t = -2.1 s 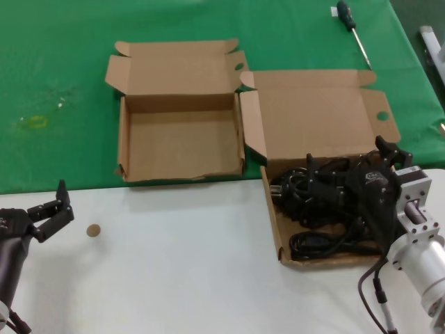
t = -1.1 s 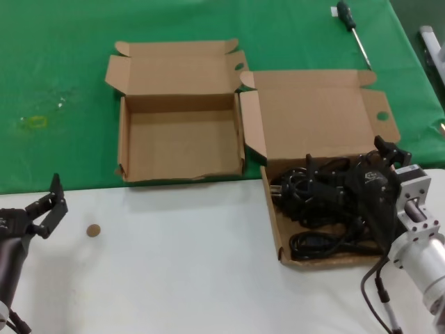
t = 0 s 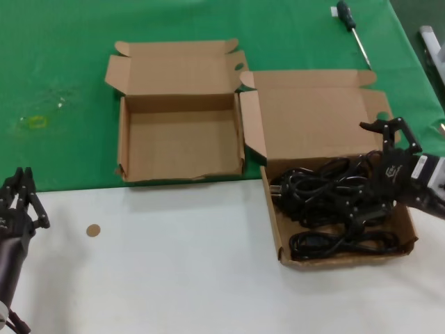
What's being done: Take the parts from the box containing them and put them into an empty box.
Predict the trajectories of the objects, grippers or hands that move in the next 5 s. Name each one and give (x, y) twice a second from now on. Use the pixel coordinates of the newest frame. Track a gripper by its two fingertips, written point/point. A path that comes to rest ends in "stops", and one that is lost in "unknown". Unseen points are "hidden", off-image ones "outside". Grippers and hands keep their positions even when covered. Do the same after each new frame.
black bundled power cord: (323, 181) (323, 181) (323, 181) (323, 181) (323, 180) (322, 179) (296, 166) (253, 147) (210, 127) (193, 120) (191, 123)
robot's right gripper: (332, 192)/(364, 128) (347, 214)/(354, 142) (346, 216)/(342, 148) (343, 207)/(339, 148) (339, 194)/(335, 153) (332, 184)/(330, 168) (332, 176)/(332, 166) (297, 141)/(296, 131) (224, 123)/(224, 112) (181, 127)/(181, 116) (185, 129)/(185, 119)

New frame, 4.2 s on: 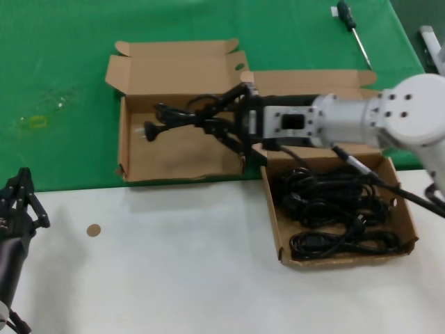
black bundled power cord: (193, 119) (192, 121) (191, 124) (189, 126) stops
robot's left gripper: (24, 173)/(30, 173) (24, 173)/(30, 173) (24, 173)/(30, 173) (24, 173)/(30, 173) (24, 173)/(30, 173) (24, 173)/(30, 173) (20, 173)/(34, 173) (6, 177)/(45, 174) outside/(56, 178) outside/(63, 181) outside/(63, 181)
robot's right gripper: (202, 124)/(201, 114) (178, 130)/(178, 120) (189, 129)/(189, 120) (186, 130)/(185, 118) (186, 135)/(185, 107) (190, 142)/(188, 93) (193, 152)/(205, 89) (204, 153)/(235, 95) (229, 153)/(275, 106) (265, 155)/(323, 121) (308, 158)/(373, 140)

